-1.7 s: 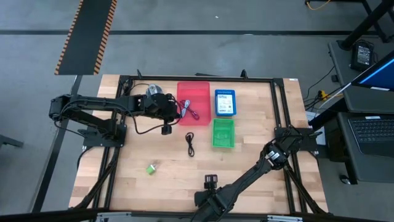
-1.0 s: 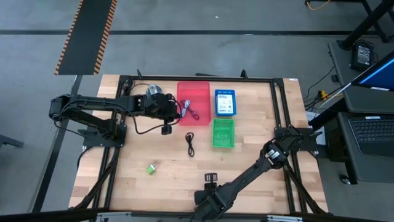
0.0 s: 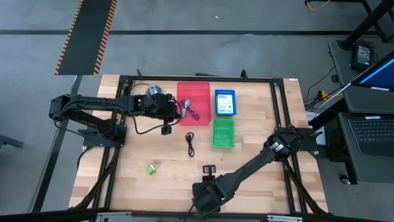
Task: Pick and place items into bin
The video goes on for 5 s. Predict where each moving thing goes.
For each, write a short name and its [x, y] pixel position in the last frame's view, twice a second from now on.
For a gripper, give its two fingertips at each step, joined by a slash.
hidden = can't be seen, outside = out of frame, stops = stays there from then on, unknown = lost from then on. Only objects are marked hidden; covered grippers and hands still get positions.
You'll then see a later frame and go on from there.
pink charger plug: hidden hidden hidden hidden hidden hidden [217, 151] [222, 144] [222, 131] [223, 128] hidden
robot's right gripper: [205, 189]/[205, 184] [208, 190]/[207, 180] [206, 189]/[205, 181] [208, 188]/[207, 180] [208, 172]/[208, 165] [210, 166]/[211, 159] [214, 156]/[215, 149] [219, 148]/[220, 141] [219, 134]/[223, 128] [222, 129]/[226, 124] [223, 131]/[227, 126]

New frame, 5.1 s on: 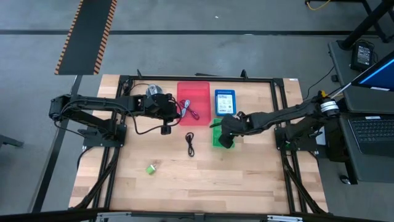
robot's left gripper: [181, 117]/[181, 117] [181, 117]/[181, 117] [181, 117]/[181, 117] [178, 119]/[178, 119] [178, 128]/[178, 128] [172, 152]/[172, 152] [165, 169]/[165, 169] [157, 170]/[158, 171] [154, 168]/[159, 174] [152, 165]/[158, 173] [147, 166]/[154, 173]
robot's right gripper: [223, 132]/[227, 127] [221, 135]/[225, 129] [221, 136]/[225, 129] [219, 135]/[221, 129] [216, 144]/[217, 143] [215, 151]/[215, 151] [217, 158]/[217, 158] [222, 169]/[222, 169] stops

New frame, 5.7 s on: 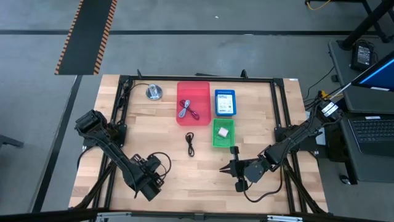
robot's left gripper: [148, 166]/[155, 173] [148, 166]/[155, 173] [148, 166]/[154, 173] [147, 166]/[153, 173] [147, 167]/[153, 173] [147, 170]/[151, 174] [147, 170]/[151, 175] [147, 169]/[153, 175] [148, 171]/[152, 175] [151, 170]/[155, 174] [160, 160]/[163, 166]

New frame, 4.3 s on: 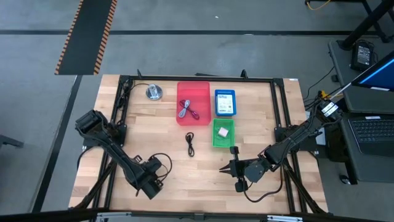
green charger plug: hidden hidden [163, 156] [175, 153] [190, 149] [199, 142] [200, 139] stops
robot's left gripper: [149, 171]/[152, 175] [157, 164]/[160, 169] [164, 153]/[167, 159] [172, 152]/[175, 158] [190, 146]/[192, 153] [201, 138]/[201, 144] stops
robot's right gripper: [220, 171]/[220, 171] [219, 172]/[219, 171] [216, 173]/[216, 173] [210, 163]/[209, 160] [213, 159]/[213, 151] [220, 154]/[220, 146] [208, 149]/[209, 141] [203, 146]/[203, 138] [203, 144]/[203, 136] [203, 144]/[203, 135] [203, 145]/[204, 131]

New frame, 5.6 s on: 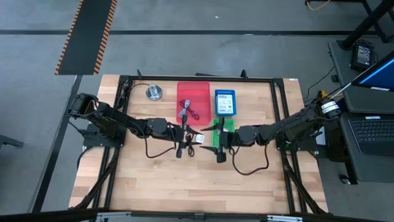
green charger plug: [200, 139] [200, 138] [201, 137] [201, 136] [201, 136] [202, 135] [209, 131] [217, 129] [221, 132] [220, 135] hidden
robot's left gripper: [203, 136]/[202, 143] [203, 135]/[202, 142] [204, 134]/[203, 141] [204, 133]/[203, 140] [204, 133]/[203, 141] [200, 131]/[199, 140] [191, 131]/[190, 137] [189, 137]/[189, 137] [189, 140]/[189, 140] stops
robot's right gripper: [200, 146]/[201, 131] [200, 143]/[200, 130] [199, 141]/[200, 129] [199, 139]/[199, 132] [199, 139]/[199, 133] [199, 139]/[200, 133] [205, 136]/[205, 130] [216, 132]/[217, 127] [219, 137]/[221, 132] [221, 138]/[222, 133] [222, 140]/[223, 136]

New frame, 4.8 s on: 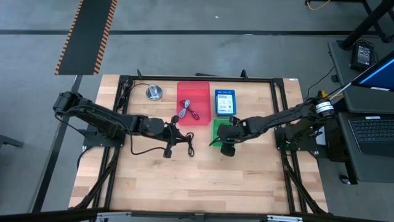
robot's left gripper: [189, 141]/[189, 141] [191, 143]/[191, 144] [191, 143]/[191, 143] [190, 140]/[190, 140] [191, 143]/[191, 143] [194, 142]/[192, 146] [193, 143]/[189, 149] [192, 141]/[188, 147] [189, 146]/[188, 147] [188, 148]/[187, 149] [192, 143]/[191, 144]
robot's right gripper: [222, 140]/[223, 135] [222, 141]/[223, 135] [222, 141]/[224, 134] [215, 136]/[216, 131] [219, 138]/[219, 137] stops

